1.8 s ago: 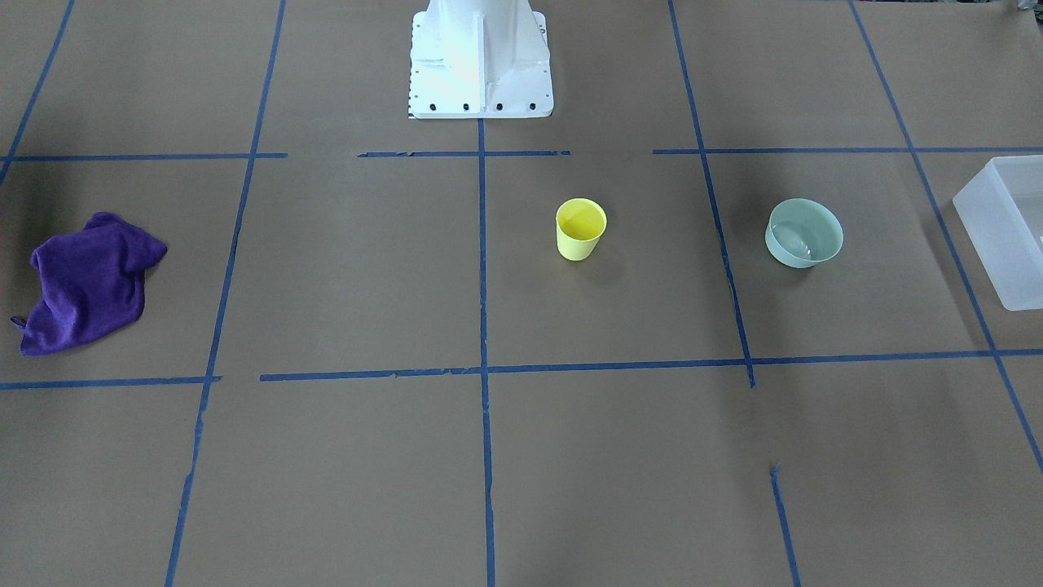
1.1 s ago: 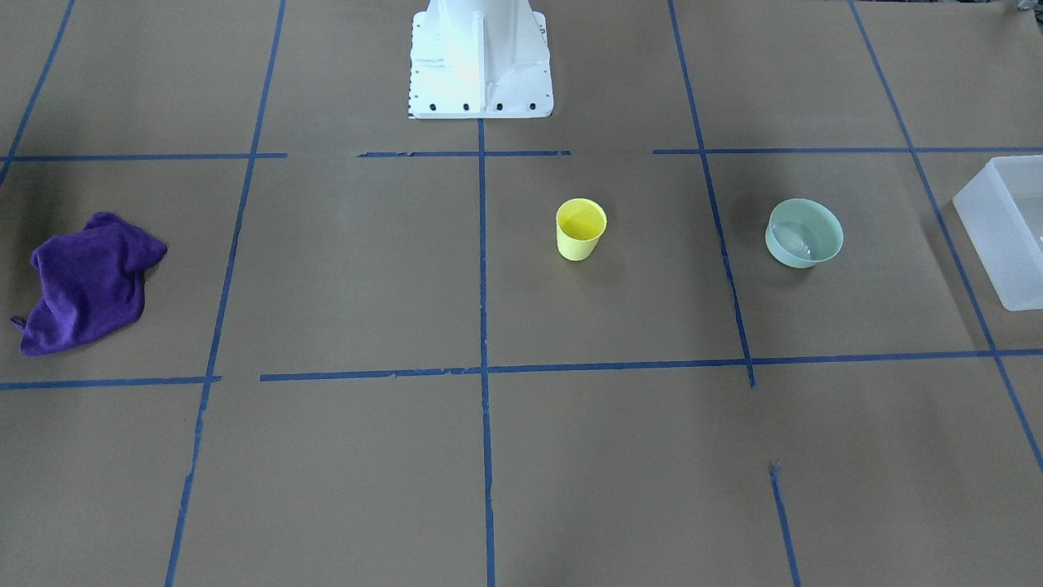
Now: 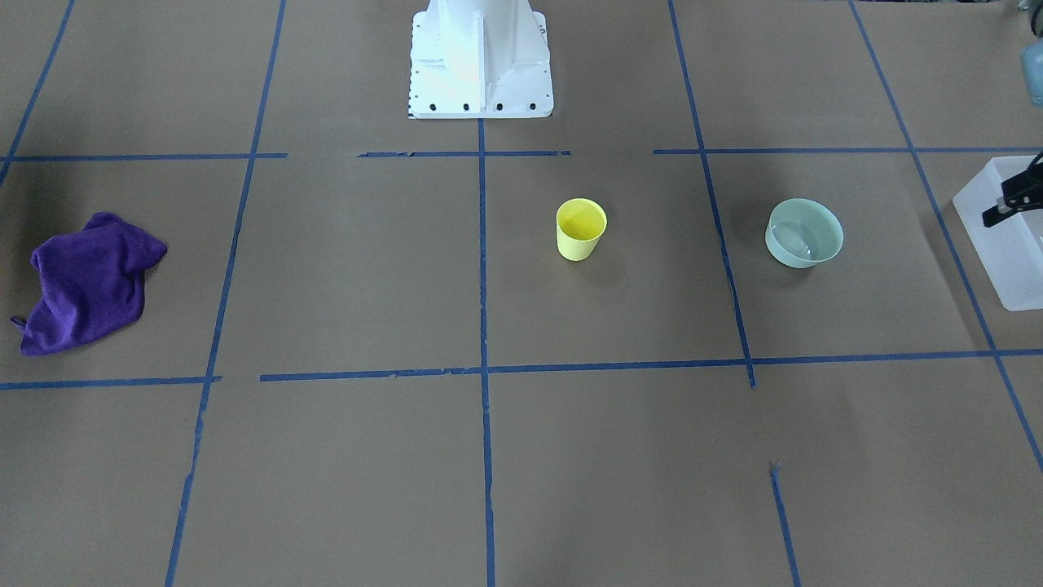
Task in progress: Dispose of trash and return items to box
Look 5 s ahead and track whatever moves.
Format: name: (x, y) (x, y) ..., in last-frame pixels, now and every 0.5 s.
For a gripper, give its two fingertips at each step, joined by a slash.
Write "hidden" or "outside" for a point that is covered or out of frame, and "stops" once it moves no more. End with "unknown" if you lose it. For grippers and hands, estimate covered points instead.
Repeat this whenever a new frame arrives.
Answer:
yellow cup: (580, 228) (580, 228) (580, 228) (580, 228) (580, 228) (580, 228) (610, 228) (696, 228) (781, 228) (846, 228) hidden
robot's left gripper: outside/(987, 222) (849, 244)/(795, 222) (676, 216)/(626, 204) (637, 207)/(583, 206) (635, 209)/(581, 208) (632, 224)/(583, 224) (618, 233)/(592, 232) (604, 222)/(602, 222) (723, 229)/(721, 229) (923, 238)/(921, 238) outside

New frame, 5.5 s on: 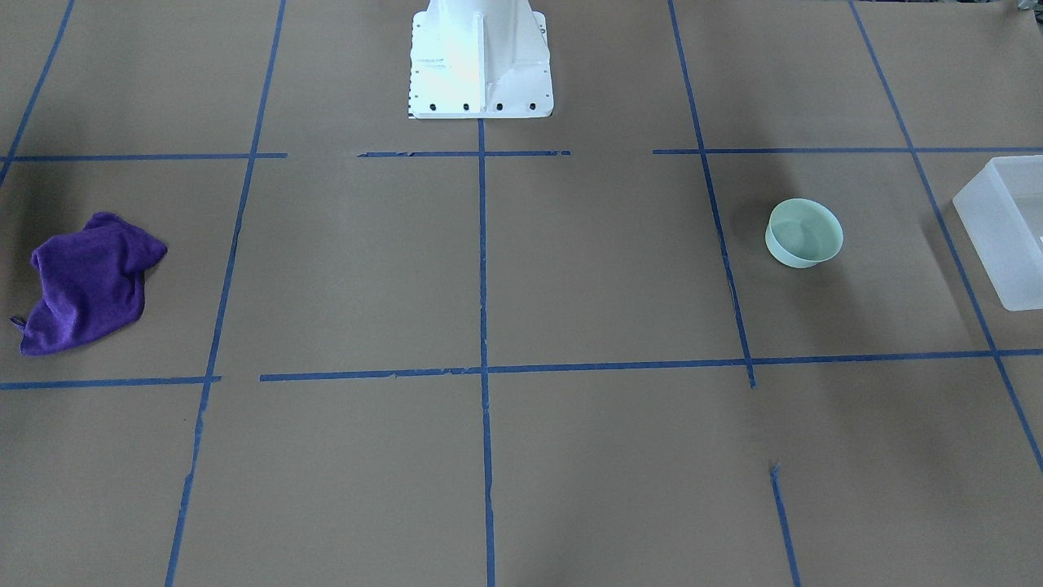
purple cloth: (90, 282) (90, 282) (90, 282) (90, 282) (90, 282) (90, 282) (90, 282) (90, 282) (88, 282) (65, 285) (43, 287)
robot's left gripper: outside outside outside outside outside outside outside outside outside outside/(1031, 223) (953, 252)/(910, 239)
robot's right gripper: outside outside outside outside outside outside (38, 285)/outside (65, 262)/(19, 261) (89, 263)/(55, 259) (78, 262)/(76, 262) (10, 256)/(8, 256)

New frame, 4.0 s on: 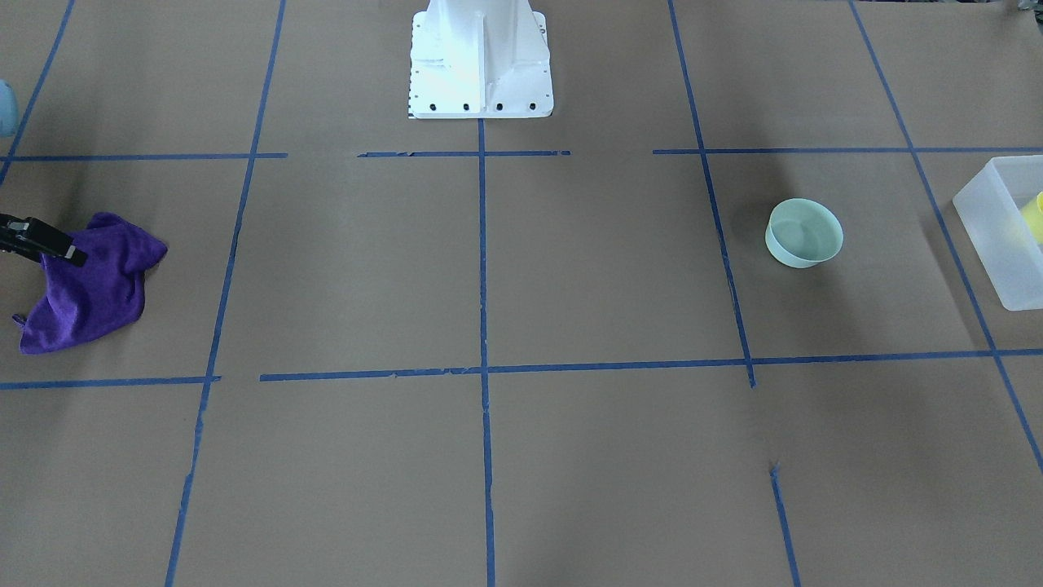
pale green bowl: (803, 233) (803, 233) (803, 233) (803, 233) (803, 233) (803, 233) (803, 233) (803, 233) (803, 232) (801, 231) (868, 230)
purple cloth: (90, 282) (67, 284) (45, 287) (26, 289) hidden hidden hidden hidden hidden hidden hidden
robot's left gripper: outside outside/(1041, 221) (964, 251)/(922, 237) (883, 264)/(839, 256) (874, 272)/(829, 264) (871, 274)/(827, 267) (875, 267)/(830, 259) (851, 243)/(806, 234) (845, 233)/(803, 225) (831, 238)/(818, 236) (831, 232)/(830, 231)
robot's right gripper: (89, 263)/(52, 258) (79, 263)/(75, 263) (20, 257)/(18, 257) outside outside outside outside outside outside outside outside

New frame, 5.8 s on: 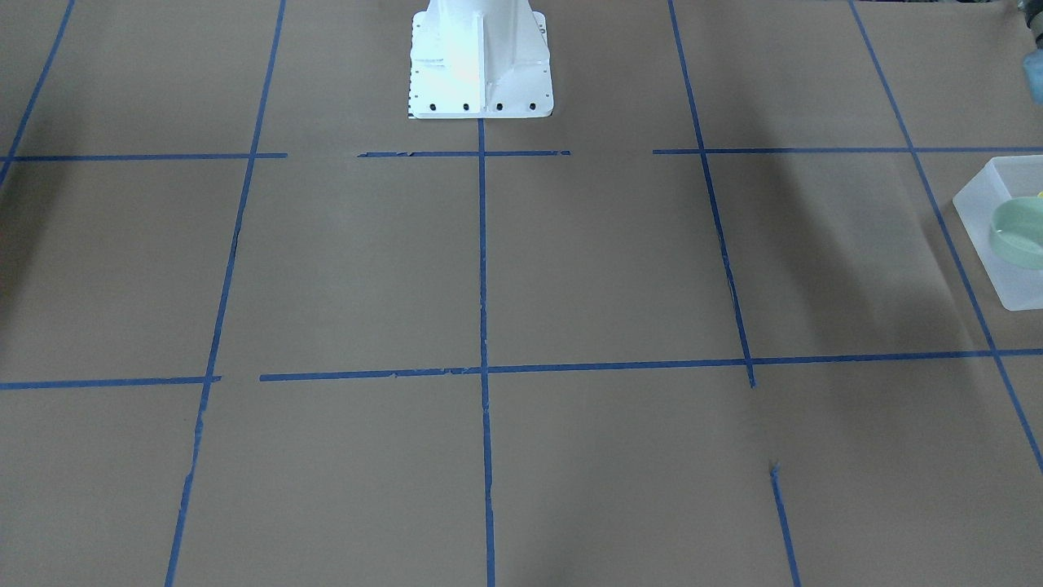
robot's left gripper: outside outside outside outside outside outside outside outside/(1027, 183) stops

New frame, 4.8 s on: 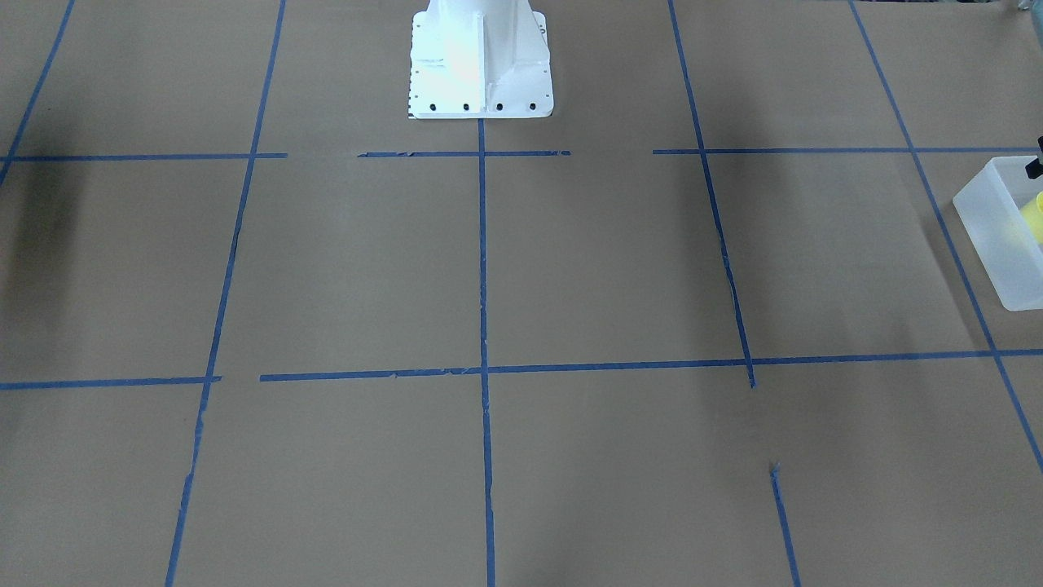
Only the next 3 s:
robot's left gripper: outside/(1030, 174) outside/(1036, 189) stops

